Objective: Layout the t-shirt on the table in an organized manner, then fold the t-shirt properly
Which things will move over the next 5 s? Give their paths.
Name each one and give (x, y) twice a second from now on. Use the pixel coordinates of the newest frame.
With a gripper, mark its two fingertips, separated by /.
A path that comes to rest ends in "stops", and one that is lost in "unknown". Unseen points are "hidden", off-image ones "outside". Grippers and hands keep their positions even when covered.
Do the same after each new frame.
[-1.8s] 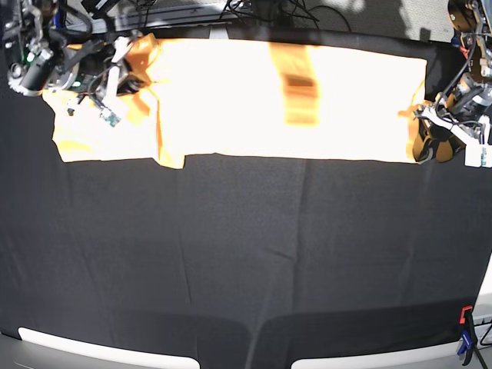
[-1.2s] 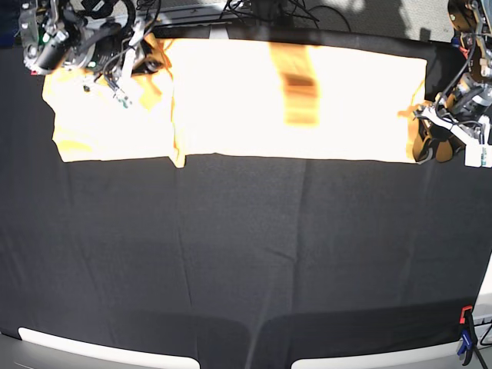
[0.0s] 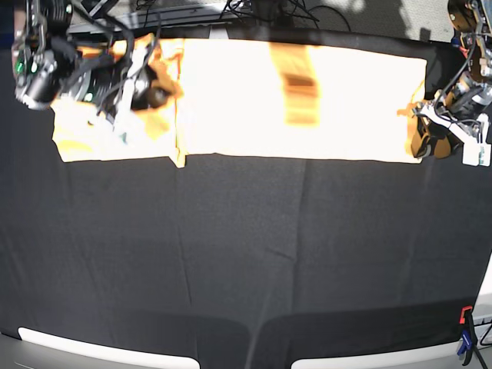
orange t-shirt: (230, 101) (236, 102) (243, 103) (249, 104) (260, 106) (231, 104) (221, 103) stops
robot's left gripper: (434, 157)/(415, 156) (434, 122)/(416, 124) (402, 117)/(398, 117) (432, 126)/(431, 126) (421, 151)/(420, 151) (294, 127)/(293, 126) (252, 124)/(251, 124) (263, 137)/(238, 123) (363, 173)/(337, 167) (443, 184)/(418, 181) (439, 181)/(414, 179)
robot's right gripper: (173, 94)/(165, 103) (170, 119)/(163, 129) (171, 120)/(163, 129) (165, 134)/(156, 143) (144, 152)/(135, 161) (67, 192)/(57, 198) (48, 186)/(38, 191) (52, 187)/(41, 192) (81, 140)/(68, 147) (81, 108)/(67, 110) (114, 104)/(101, 108)

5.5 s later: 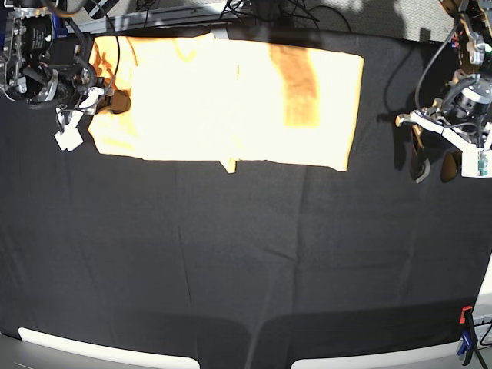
orange t-shirt: (223, 101) (200, 112) (216, 113) (238, 112) (258, 114) (271, 114) (274, 113) (275, 113) (276, 112) (277, 111) (278, 109)
robot's left gripper: (438, 180)/(414, 177) (436, 172)/(412, 170) (429, 156)/(407, 154) (429, 156)/(406, 154) (428, 155)/(406, 153) (428, 155)/(406, 153) stops
robot's right gripper: (127, 106)/(126, 106) (89, 137)/(89, 138) (132, 160)/(131, 161) (227, 140)/(226, 140) (301, 141)/(300, 142) (354, 131)/(343, 147) (383, 123)/(367, 153) (308, 114)/(290, 141) (317, 107)/(308, 123) (374, 74)/(374, 75) (384, 64)/(377, 90)

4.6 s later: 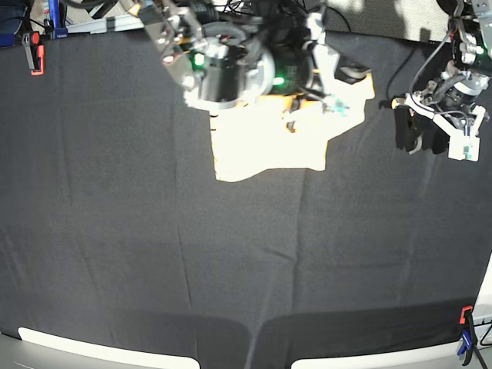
robot's left gripper: (430, 152)/(407, 150) (415, 145)/(393, 142) (388, 132)/(369, 128) (372, 132)/(357, 132) (336, 122)/(335, 122) (368, 172)/(368, 172) (368, 127)/(355, 121) (349, 119)/(340, 115) (354, 106)/(343, 104) (336, 117)/(325, 115) (338, 129)/(338, 129)
robot's right gripper: (378, 72)/(377, 74) (359, 96)/(350, 120) (160, 199)/(142, 212) (122, 211)/(104, 221) stops

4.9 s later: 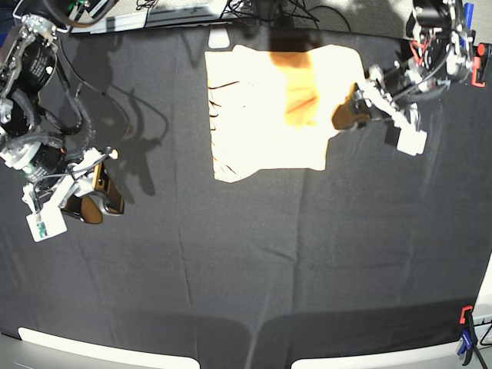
robot's left gripper: (340, 127)/(335, 127) (349, 152)/(348, 152) (353, 132)/(340, 123) (351, 147)/(339, 138) (335, 133)/(323, 122) (332, 143)/(332, 143) (372, 180)/(372, 180) (370, 159)/(355, 151) (351, 138)/(341, 135) (357, 144)/(347, 142) (357, 148)/(347, 145)

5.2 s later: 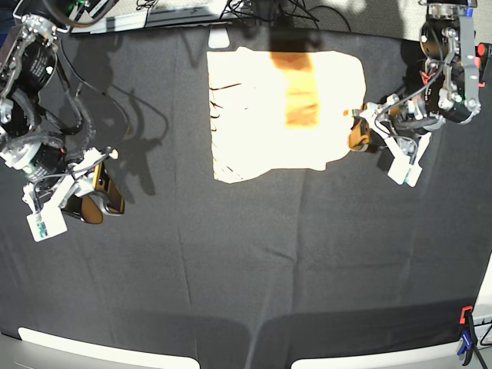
orange t-shirt: (281, 111) (281, 111) (281, 111) (281, 111) (281, 111) (281, 111) (285, 114) (294, 121) stops
robot's left gripper: (360, 149)/(350, 146) (355, 149)/(345, 147) (357, 140)/(348, 137) (359, 168)/(359, 167) (371, 164)/(358, 160) (358, 153)/(344, 148) (341, 157)/(340, 157) (379, 185)/(379, 185) (404, 187)/(384, 180) (359, 116)/(342, 98) (352, 84)/(343, 64)

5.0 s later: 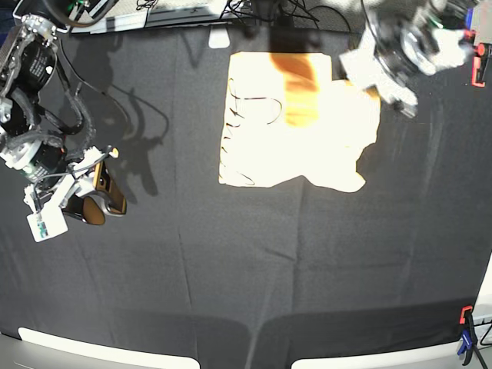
orange t-shirt: (295, 124) (295, 125) (298, 120) (300, 114) (301, 111) (301, 111) (301, 116) (308, 135) (320, 155) stops
robot's left gripper: (352, 84)/(343, 64) (366, 110)/(359, 95) (356, 76)/(356, 76) (377, 49)/(376, 46) (368, 73)/(360, 65) (309, 44)/(308, 44) (291, 66)/(291, 66) (325, 112)/(325, 112) (371, 150)/(371, 150) (381, 175)/(381, 175) (398, 184)/(398, 184)
robot's right gripper: (126, 210)/(108, 221) (126, 210)/(108, 221) (126, 210)/(108, 221) (126, 210)/(108, 221) (210, 210)/(210, 210) (248, 216)/(248, 216) (244, 197)/(244, 197) (236, 168)/(236, 168) (278, 111)/(278, 111) (298, 108)/(298, 108) (267, 136)/(267, 136)

